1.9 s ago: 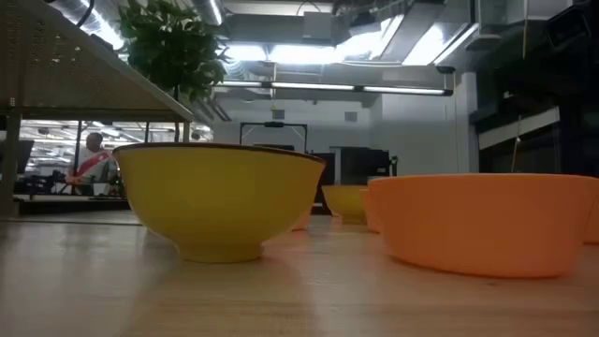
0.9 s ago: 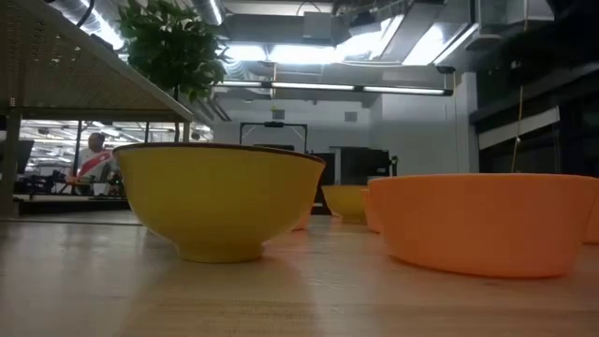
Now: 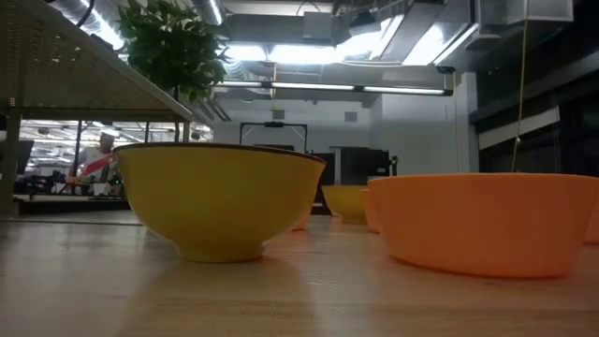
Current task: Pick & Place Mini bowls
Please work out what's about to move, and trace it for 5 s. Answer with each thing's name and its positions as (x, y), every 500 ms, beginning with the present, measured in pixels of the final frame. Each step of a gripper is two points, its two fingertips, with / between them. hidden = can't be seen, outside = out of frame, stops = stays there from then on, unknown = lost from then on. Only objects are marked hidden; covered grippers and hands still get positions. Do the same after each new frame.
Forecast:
right gripper: outside outside (344, 55)/(351, 55) (371, 80)/(378, 85) (395, 108)/(406, 113) (411, 143)/(424, 144) (417, 170)/(434, 171) (424, 197)/(444, 197) (429, 204)/(444, 204) (434, 198)/(443, 198) (438, 191)/(443, 191)

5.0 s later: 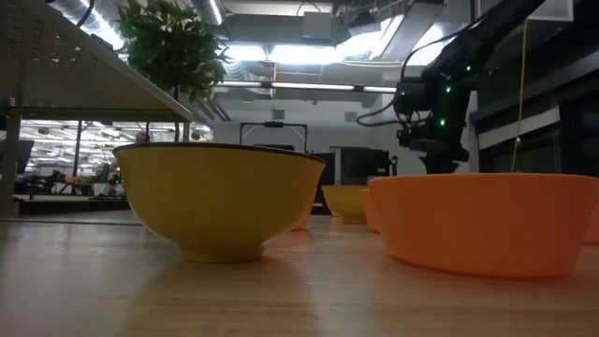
small orange bowl: hidden (409, 136) (375, 82) (341, 43) (301, 14) (297, 15) (316, 28) (333, 41) (332, 38) (326, 40) (319, 42)
left gripper: outside outside outside (119, 48)/(135, 43) (129, 21)/(139, 19) outside outside (273, 21)/(281, 17) (295, 5)/(309, 11) (289, 18)/(302, 20) (284, 32)/(295, 29)
right gripper: (438, 191)/(443, 191) (395, 120)/(399, 118) (366, 60)/(370, 57) (337, 15)/(341, 14) (308, 0)/(313, 0) (311, 0)/(314, 0) (332, 1)/(329, 1) (351, 2)/(347, 7) (357, 0)/(352, 4) (351, 2)/(356, 16) (345, 3)/(359, 29)

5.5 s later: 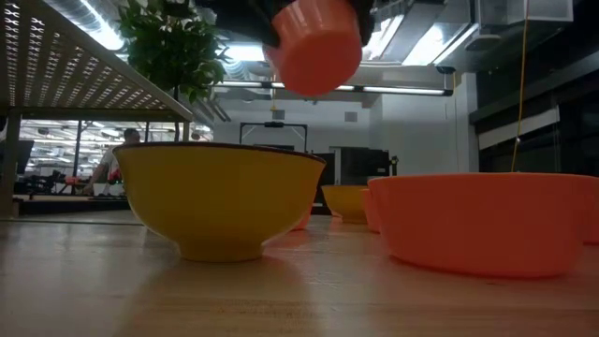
small orange bowl: (313, 44) (218, 40) (143, 45) (121, 51) (108, 49) (92, 54) (79, 60) stops
left gripper: (278, 45)/(288, 37) (185, 27)/(196, 23) (103, 25)/(117, 22) (75, 31)/(92, 28) (63, 27)/(82, 25) (67, 20)/(89, 15) outside outside (234, 39)/(245, 39) (249, 55)/(259, 54) (274, 81)/(281, 79)
right gripper: (339, 5)/(363, 41) (325, 7)/(358, 26) (327, 8)/(353, 26) (327, 8)/(353, 26) (328, 8)/(354, 26) (344, 4)/(368, 18) (360, 0)/(381, 9) (379, 16)/(404, 24) (392, 59)/(409, 68) (387, 94)/(399, 102) (373, 121)/(382, 125)

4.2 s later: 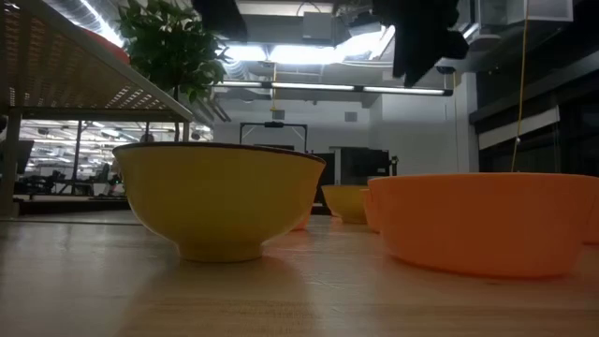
small orange bowl: hidden hidden hidden hidden hidden hidden hidden (360, 119) (365, 113) (372, 105) (381, 93)
left gripper: (234, 39)/(245, 39) (259, 65)/(268, 64) (284, 91)/(290, 89) (294, 101)/(300, 99) (295, 101)/(301, 99) (296, 101)/(302, 98) (301, 95)/(308, 93) (313, 83)/(320, 81) (309, 75)/(322, 73) (301, 69)/(323, 66) (294, 54)/(325, 52)
right gripper: (396, 78)/(409, 88) (382, 105)/(392, 111) (368, 132)/(375, 135) (366, 170)/(373, 172) (372, 197)/(380, 198) (375, 202)/(382, 203) (373, 177)/(378, 177) (366, 115)/(370, 113) (372, 94)/(373, 90) (380, 82)/(378, 78) (392, 67)/(387, 64)

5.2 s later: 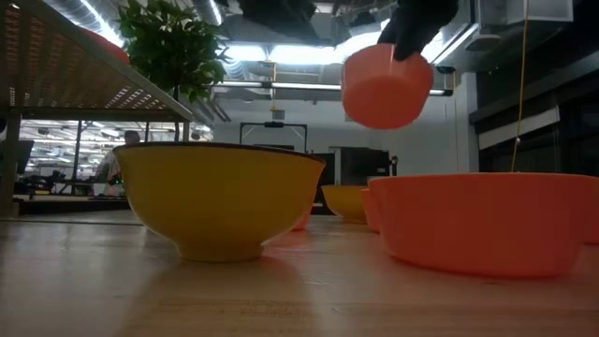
small orange bowl: (387, 86) (408, 78) (378, 83) (346, 51) (321, 24) (319, 15) (308, 7) (260, 0) (225, 0) hidden (115, 0)
left gripper: (293, 43)/(328, 43) (283, 7)/(308, 8) outside outside (276, 1)/(300, 0) (287, 3)/(302, 0) (296, 6)/(304, 0) outside outside outside outside
right gripper: (399, 60)/(394, 57) (426, 47)/(417, 45) (400, 48)/(393, 44) (374, 21)/(368, 20) (355, 0)/(352, 1) (361, 0)/(370, 7) (365, 0)/(384, 11) outside outside outside outside

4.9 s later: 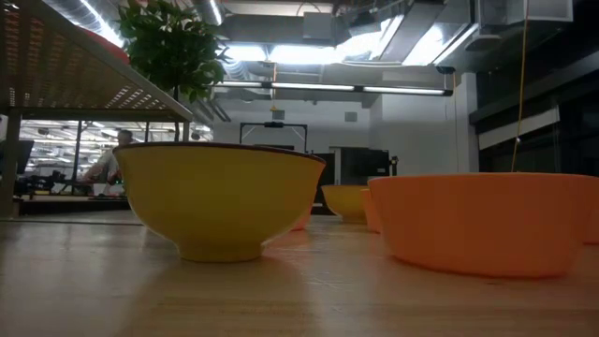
small orange bowl: (122, 0) (86, 0) (82, 16) (84, 30) (66, 39) (66, 39) (66, 39) (67, 39) (75, 39) (84, 38) (82, 39)

